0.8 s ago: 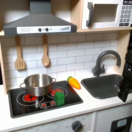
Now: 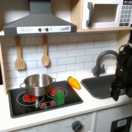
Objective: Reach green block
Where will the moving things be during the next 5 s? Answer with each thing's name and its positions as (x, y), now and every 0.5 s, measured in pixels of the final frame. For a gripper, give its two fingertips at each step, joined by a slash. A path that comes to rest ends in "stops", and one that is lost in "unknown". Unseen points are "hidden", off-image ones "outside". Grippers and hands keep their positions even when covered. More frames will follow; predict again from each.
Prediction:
gripper: (116, 98)/(127, 95) (103, 95)/(114, 92) (92, 92)/(104, 90) (83, 89)/(94, 87) (73, 88)/(84, 86) (64, 88)/(75, 86) (59, 90)/(70, 88) (57, 92)/(67, 89) (56, 94)/(66, 91) (55, 97)/(65, 94) (54, 99)/(64, 96)

